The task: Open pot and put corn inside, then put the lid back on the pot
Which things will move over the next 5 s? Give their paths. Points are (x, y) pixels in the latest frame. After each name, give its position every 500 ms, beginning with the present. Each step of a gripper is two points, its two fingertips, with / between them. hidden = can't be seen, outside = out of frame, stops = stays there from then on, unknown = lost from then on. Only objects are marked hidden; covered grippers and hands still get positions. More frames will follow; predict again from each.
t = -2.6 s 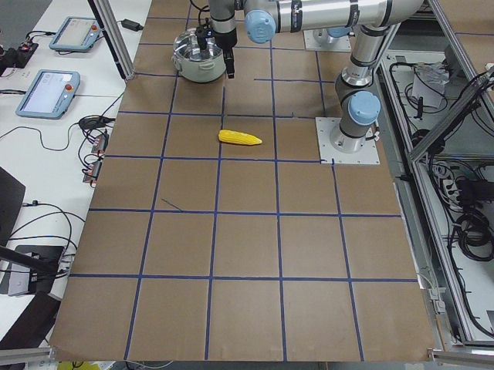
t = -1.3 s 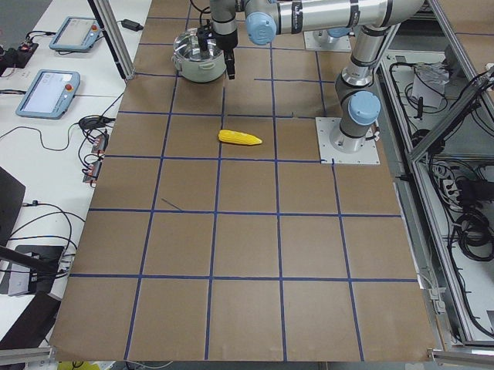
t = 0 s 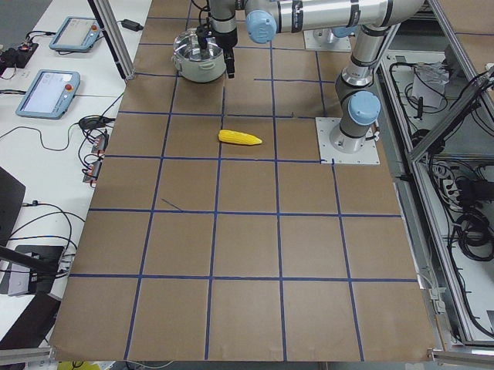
glass pot lid: (199, 45) (199, 45) (199, 45) (199, 45) (199, 45) (199, 45) (199, 45) (199, 45) (199, 43) (198, 34) hidden
robot's left gripper: (232, 78)/(229, 62) (232, 79)/(229, 62) (232, 78)/(229, 62) (232, 79)/(229, 63) (231, 93)/(230, 76) (229, 113)/(231, 97) (225, 130)/(229, 114) (227, 137)/(232, 121) (231, 142)/(235, 127) (230, 141)/(234, 126) (229, 136)/(231, 129)
robot's right gripper: (211, 17)/(211, 6) (202, 28)/(200, 17) (199, 32)/(201, 21) (199, 34)/(202, 23) (198, 36)/(202, 25) (197, 40)/(201, 30) (198, 42)/(201, 31) (199, 42)/(201, 33) (199, 42)/(201, 36) (197, 30)/(199, 24) outside

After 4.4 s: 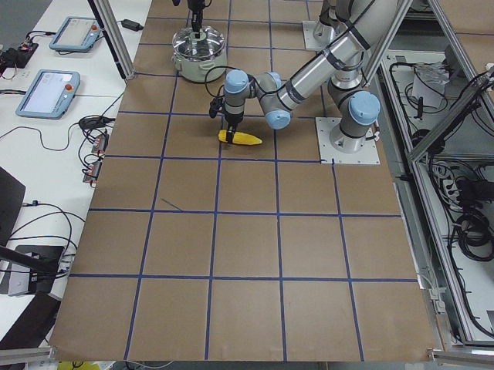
yellow corn cob: (239, 138) (238, 135) (236, 129) (234, 106) (232, 83) (228, 62) (220, 51) (211, 42) (204, 37) (200, 45) (198, 53)
glass pot lid: (198, 42) (198, 18) hidden hidden hidden hidden hidden hidden hidden hidden hidden
robot's left gripper: (230, 142)/(235, 127) (229, 137)/(232, 128) (226, 130)/(227, 127) (224, 108)/(225, 105) (221, 78)/(220, 75) (217, 62)/(216, 59) (211, 51)/(210, 48) (201, 43)/(200, 41) (194, 38)/(192, 36) (197, 42)/(191, 32) (198, 43)/(192, 26)
robot's right gripper: (198, 35)/(199, 29) (199, 3)/outside outside outside outside outside outside outside outside outside outside

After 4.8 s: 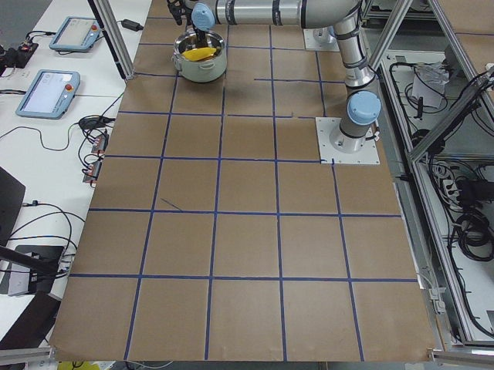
robot's left gripper: (199, 42)/(191, 26) (197, 47)/(196, 30) (207, 69)/(208, 50) (222, 93)/(222, 77) (225, 97)/(224, 80) (224, 88)/(223, 72) (226, 74)/(225, 58) (227, 73)/(226, 57) (228, 76)/(226, 60) stops
robot's right gripper: outside outside (227, 10)/(226, 4) (211, 30)/(211, 24) (202, 35)/(203, 29) (199, 37)/(200, 31) (200, 40)/(200, 34) stops

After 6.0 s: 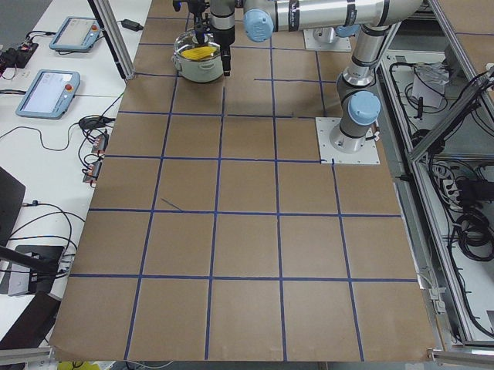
robot's right gripper: (201, 41)/(201, 35) (201, 42)/(201, 35) (201, 42)/(201, 32) (199, 40)/(200, 30) (199, 45)/(200, 36) (199, 49)/(201, 40) (199, 54)/(201, 45) (198, 54)/(200, 45) (198, 53)/(199, 44) stops

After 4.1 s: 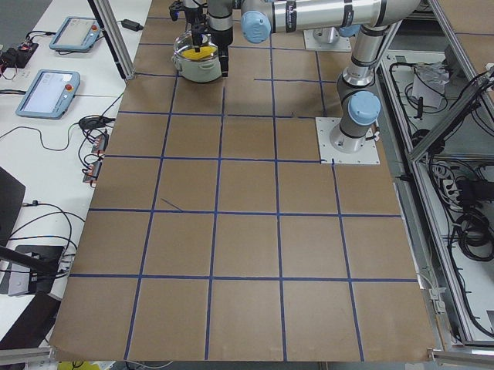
robot's right gripper: (198, 53)/(199, 44) (198, 51)/(198, 41) (198, 51)/(197, 41) (197, 49)/(196, 39) (194, 33)/(194, 23) (195, 17)/(195, 7) (205, 5)/outside outside outside outside outside

